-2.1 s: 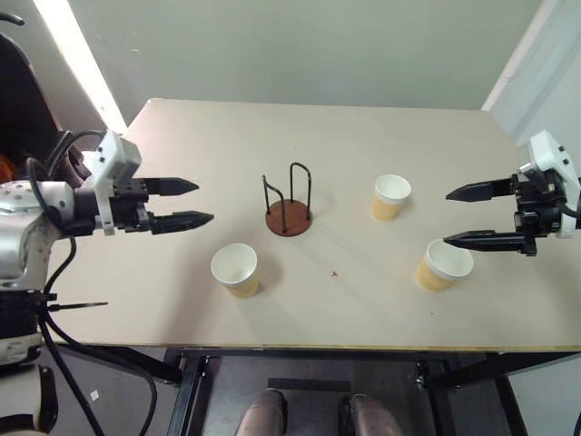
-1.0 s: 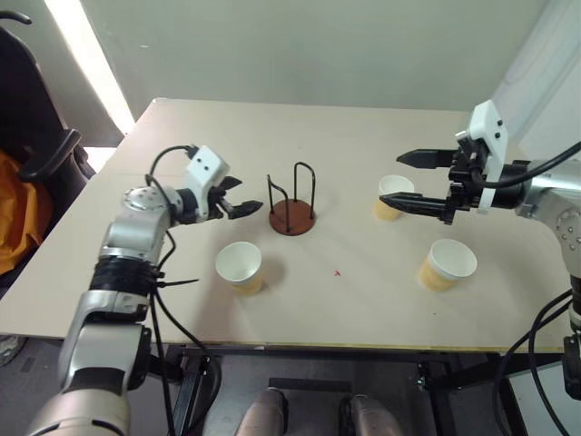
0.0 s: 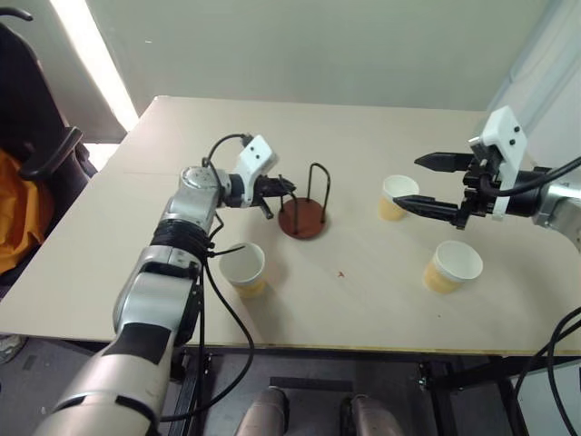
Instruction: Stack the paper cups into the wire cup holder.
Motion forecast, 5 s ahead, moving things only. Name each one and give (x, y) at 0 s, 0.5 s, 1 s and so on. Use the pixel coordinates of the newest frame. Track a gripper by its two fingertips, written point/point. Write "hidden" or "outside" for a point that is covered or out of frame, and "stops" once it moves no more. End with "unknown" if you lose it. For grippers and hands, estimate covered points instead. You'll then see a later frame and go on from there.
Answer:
wire cup holder with wooden base: (303, 205) (341, 257) (343, 272) (343, 277) stops
yellow paper cup: (448, 265) (448, 265) (448, 265) (448, 265) (448, 265) (447, 264) (431, 249) (377, 219) (353, 251) (339, 270) (339, 270)
left gripper: (294, 185)/(295, 189) (333, 230)/(334, 234) (328, 233)/(329, 249) (318, 225)/(320, 256) (307, 209)/(307, 251) (314, 191)/(314, 243) (299, 198)/(298, 247) (287, 200)/(288, 247) (286, 199)/(288, 246) (288, 184)/(295, 229) (283, 178)/(292, 220)
right gripper: (414, 162)/(392, 199) (442, 229)/(438, 272) (446, 234)/(442, 278) (451, 235)/(447, 279) (453, 244)/(450, 287) (447, 262)/(444, 294) (441, 251)/(433, 262) (397, 220)/(394, 238) (371, 228)/(388, 263) (363, 197)/(381, 237) (379, 195)/(385, 223)

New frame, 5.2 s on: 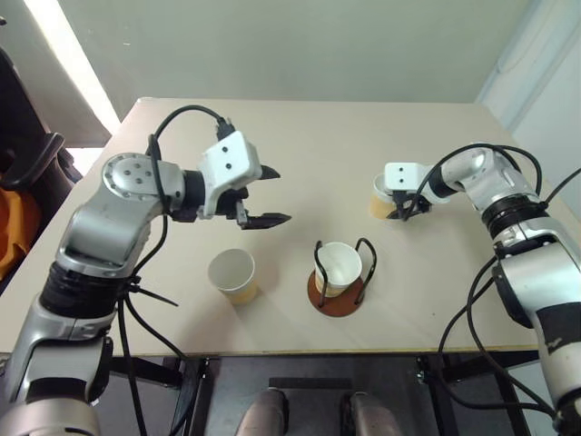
yellow paper cup: (393, 197) (368, 187) (352, 199) (352, 238) (351, 237) (351, 237) (340, 264) (340, 264) (340, 264) (340, 264) (347, 267)
yellow paper cup: (237, 272) (237, 272) (237, 272) (237, 272) (237, 272) (237, 272) (237, 272) (237, 272) (239, 266) (286, 221) (337, 212)
left gripper: (281, 176)/(291, 217) (282, 179)/(292, 221) (283, 181)/(292, 224) (282, 184)/(290, 227) (269, 222)/(263, 272) (261, 231)/(254, 281) (238, 206)/(232, 253) (245, 226)/(236, 264) (249, 237)/(244, 253) (297, 192)/(296, 198) (352, 180)/(350, 186)
right gripper: (385, 194)/(387, 217) (378, 192)/(372, 208) (369, 204)/(363, 221) (366, 243)/(363, 258) (364, 243)/(361, 257) (363, 245)/(361, 260) (348, 215)/(376, 267) (334, 183)/(341, 235) (343, 188)/(346, 243) (407, 192)/(410, 246) (450, 197)/(450, 251)

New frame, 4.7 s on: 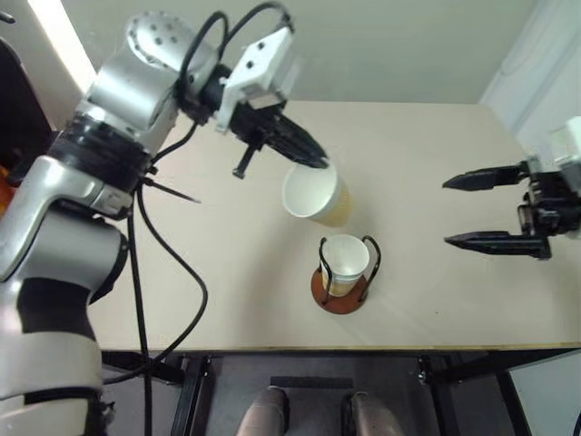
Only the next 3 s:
yellow paper cup: (339, 270) (350, 274) stops
yellow paper cup: (340, 264) (351, 269) (352, 269) stops
yellow paper cup: (317, 193) (350, 224) (347, 235) (344, 246) (361, 257) (359, 263) (359, 263)
left gripper: (328, 161)/(327, 167) (368, 193)/(365, 199) (366, 208)/(363, 213) (365, 223)/(361, 228) (382, 205)/(354, 234) (389, 174)/(367, 208) outside
right gripper: (442, 186)/(444, 240) (456, 203)/(455, 259) (463, 206)/(459, 261) (469, 209)/(464, 263) (468, 205)/(461, 259) (479, 165)/(461, 212) (525, 45)/(473, 74)

